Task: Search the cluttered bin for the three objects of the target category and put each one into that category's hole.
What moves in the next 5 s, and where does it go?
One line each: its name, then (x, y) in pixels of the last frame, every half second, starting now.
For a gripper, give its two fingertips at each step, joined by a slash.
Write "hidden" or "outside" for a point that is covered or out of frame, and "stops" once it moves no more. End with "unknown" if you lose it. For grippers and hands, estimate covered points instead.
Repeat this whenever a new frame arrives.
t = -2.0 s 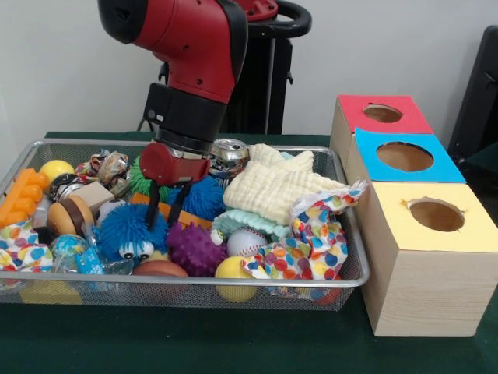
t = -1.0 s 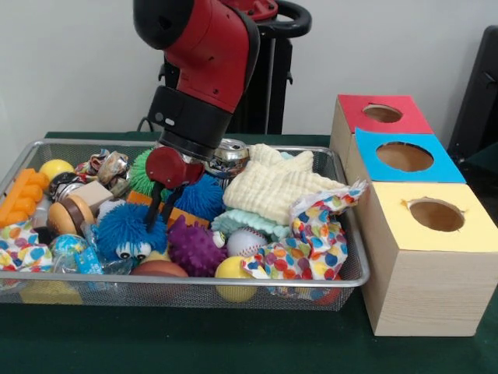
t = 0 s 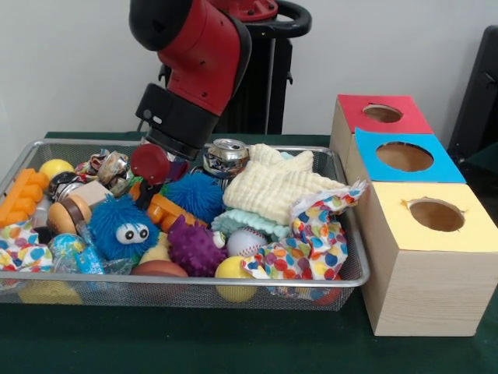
blue puffer ball with eyes: (123, 228) (123, 227) (134, 225) (160, 215) (195, 199) (228, 190) (269, 184) (288, 184) (281, 188) (269, 193) (245, 197)
blue puffer ball: (194, 197) (195, 197) (200, 196) (205, 192) (206, 194) (202, 195) (196, 197) (193, 198) (188, 199) (183, 199) (181, 199)
cream knitted cloth: (279, 184) (279, 184) (279, 184) (279, 184) (287, 183) (298, 182) (312, 179) (321, 183) (320, 186) (317, 188) (293, 186)
orange toy building block: (168, 209) (174, 210) (183, 204) (193, 199) (216, 184) (225, 181) (225, 184) (225, 186) (220, 187) (216, 188) (209, 191)
multicoloured rubber caterpillar: hidden hidden (140, 240) (143, 237) (146, 232) stops
gripper: (134, 221)/(134, 221) (135, 230)/(135, 230) (162, 223)/(162, 223) (197, 217)/(197, 217) (235, 198)/(235, 198) (271, 176)/(271, 176) (303, 157)/(303, 157) (325, 192)/(325, 192) (309, 194)/(299, 201) (300, 198)/(288, 205) (264, 197)/(242, 206)

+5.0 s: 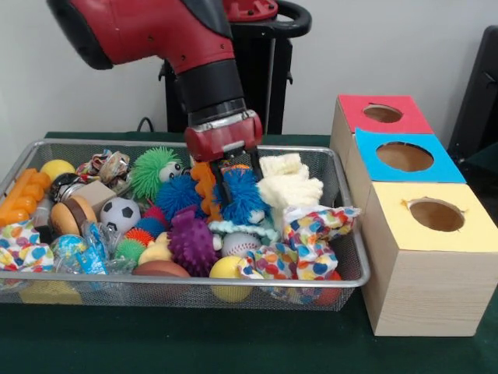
blue puffer ball with eyes: (242, 198) (233, 197) (249, 198) (244, 200) (223, 209) stops
cream knitted cloth: (289, 186) (276, 180) (292, 187) (288, 186) (261, 186) (265, 187) stops
orange toy building block: (209, 191) (207, 181) (210, 187) (209, 187) (208, 183) (205, 179) stops
gripper: (262, 196)/(240, 205) (244, 181)/(220, 192) (270, 188)/(248, 199) (256, 194)/(234, 202) (221, 199)/(197, 205) (194, 203)/(169, 208) (200, 210)/(177, 213) (193, 220)/(172, 221) (153, 219)/(129, 219) (132, 220)/(108, 219) (152, 224)/(130, 225)

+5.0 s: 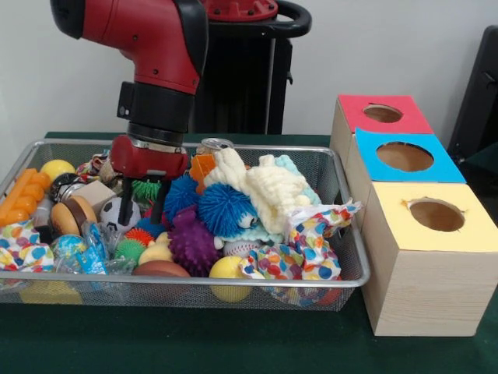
gripper: (152, 224)/(130, 225) (147, 225)/(125, 225) (134, 222)/(111, 221) (139, 226)/(116, 225) (143, 230)/(120, 228) (150, 230)/(128, 229) (153, 229)/(130, 228) (158, 231)/(136, 230) (175, 230)/(153, 229) (192, 229)/(170, 228) (197, 229)/(174, 228)

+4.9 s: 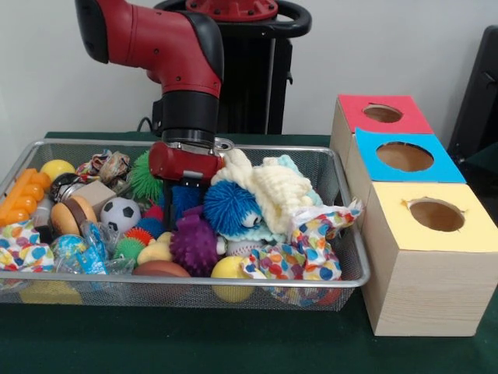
brown toy football: (160, 278) (160, 278) (160, 278) (160, 278) (160, 278) (160, 278) (160, 278) (160, 278) (160, 278) (153, 276) (150, 277)
gripper: (196, 229)/(174, 228) (189, 227)/(167, 225) (174, 223)/(153, 220) (169, 224)/(148, 221) (169, 224)/(149, 221) (170, 228)/(148, 225) (181, 239)/(159, 236) (184, 256)/(160, 255) (183, 262)/(160, 260) (141, 257)/(141, 257) (137, 260)/(137, 260)

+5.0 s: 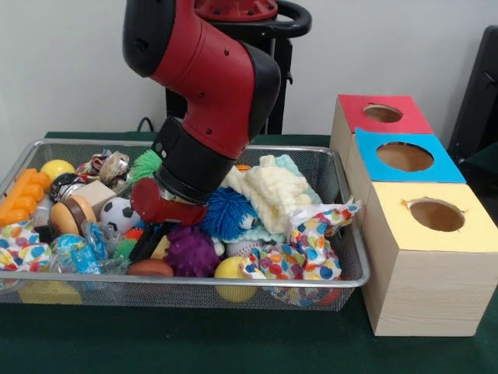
small yellow plush duck: (160, 247) (156, 246) (156, 247) (155, 248) (155, 247) (162, 246) (165, 243) (161, 240) (160, 239) (164, 240) (177, 239)
purple spiky toy: (192, 251) (190, 252) (190, 252) (191, 252) (193, 252) (202, 251) (205, 251) (201, 251) (200, 251) (201, 251) (206, 250)
brown toy football: (150, 277) (145, 276) (147, 276) (150, 276) (156, 276) (165, 275) (159, 276) (156, 276) (156, 276) (156, 276) (150, 275)
gripper: (137, 260)/(137, 260) (107, 264)/(104, 264) (113, 281)/(86, 281) (104, 296)/(73, 296) (109, 295)/(79, 295) (158, 275)/(131, 277) (162, 268)/(136, 270) (155, 265)/(129, 266) (155, 263)/(127, 264) (159, 262)/(131, 262) (182, 264)/(154, 264)

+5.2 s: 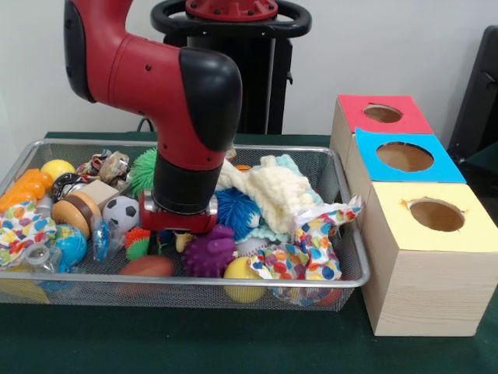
blue puffer ball with eyes: (232, 213) (235, 210) (232, 208) (222, 214) (222, 214) (225, 215) (229, 212) (228, 212) (226, 212) (218, 214) (212, 216)
blue puffer ball: (182, 202) (183, 201) (182, 200) (179, 203) (177, 205) (177, 211) (184, 208) (185, 207) (189, 200) (195, 183) (207, 171)
small yellow plush duck: (183, 238) (186, 225) (188, 206) (191, 182) (193, 184) (200, 194) (206, 192) (206, 189) (206, 176) (215, 158) (230, 150)
purple spiky toy: (209, 250) (209, 248) (195, 255) stops
gripper: (182, 261)/(154, 261) (188, 245)/(161, 246) (193, 217)/(166, 217) (193, 166)/(166, 165) (194, 191)/(168, 190) (207, 199)/(182, 200) (203, 200)/(201, 200) (203, 200)/(201, 200) (206, 183)/(204, 183) (216, 164)/(214, 164) (240, 151)/(238, 152)

